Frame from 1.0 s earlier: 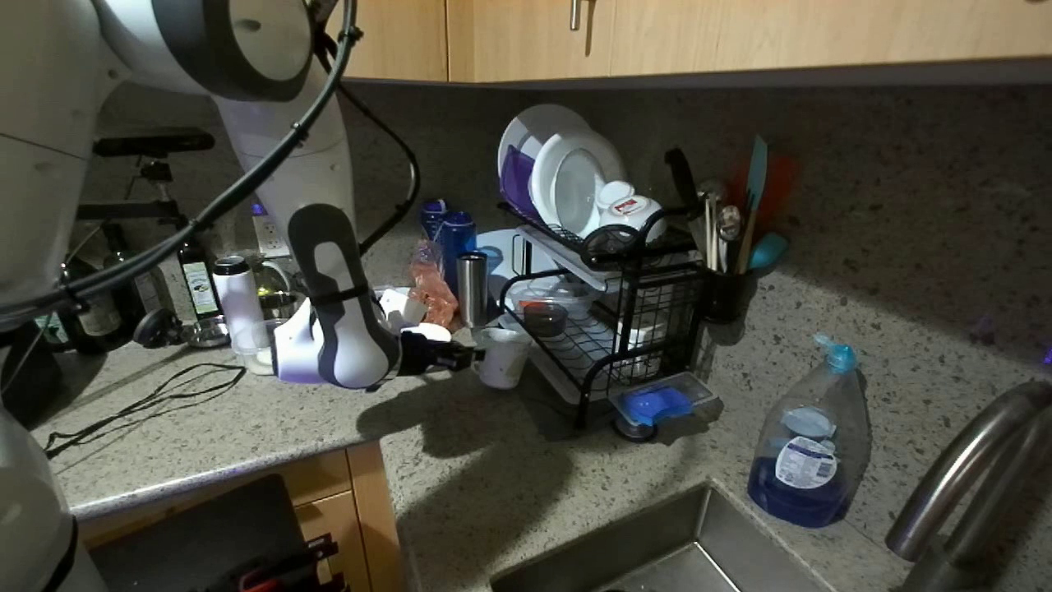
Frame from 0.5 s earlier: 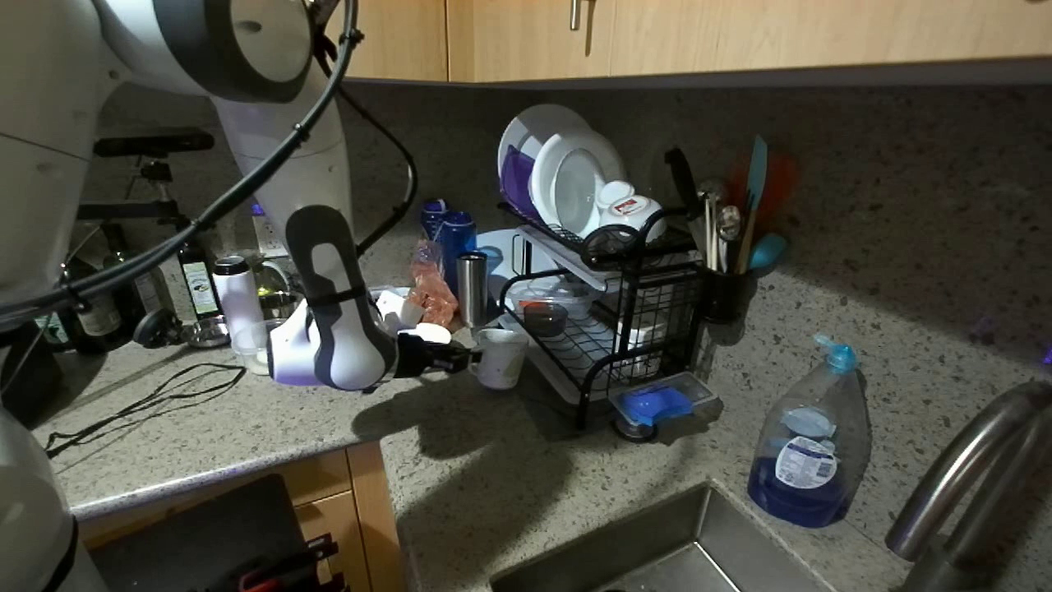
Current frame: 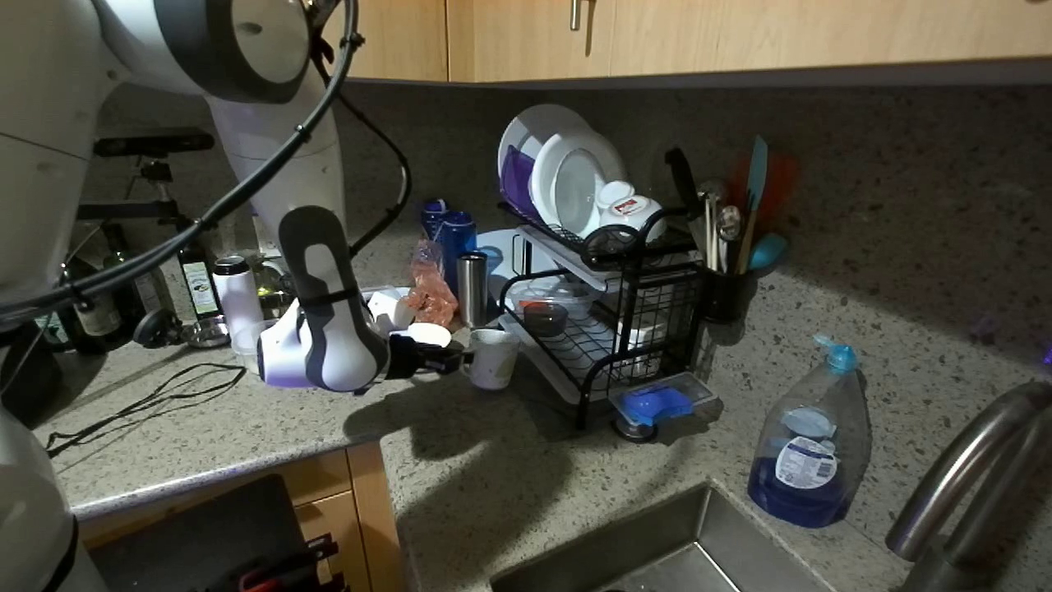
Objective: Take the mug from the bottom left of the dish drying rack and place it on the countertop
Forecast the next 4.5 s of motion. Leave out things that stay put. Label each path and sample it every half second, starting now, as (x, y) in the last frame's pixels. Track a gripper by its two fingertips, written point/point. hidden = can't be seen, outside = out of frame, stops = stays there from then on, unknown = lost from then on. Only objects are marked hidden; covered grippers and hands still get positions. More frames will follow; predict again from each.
gripper: (464, 357)/(469, 359) (461, 358)/(466, 361) (460, 363)/(465, 366) (458, 375)/(462, 378) (455, 375)/(463, 382) (444, 374)/(464, 390) (433, 364)/(455, 381) (426, 348)/(449, 364) (420, 327)/(445, 342) (414, 301)/(440, 313)

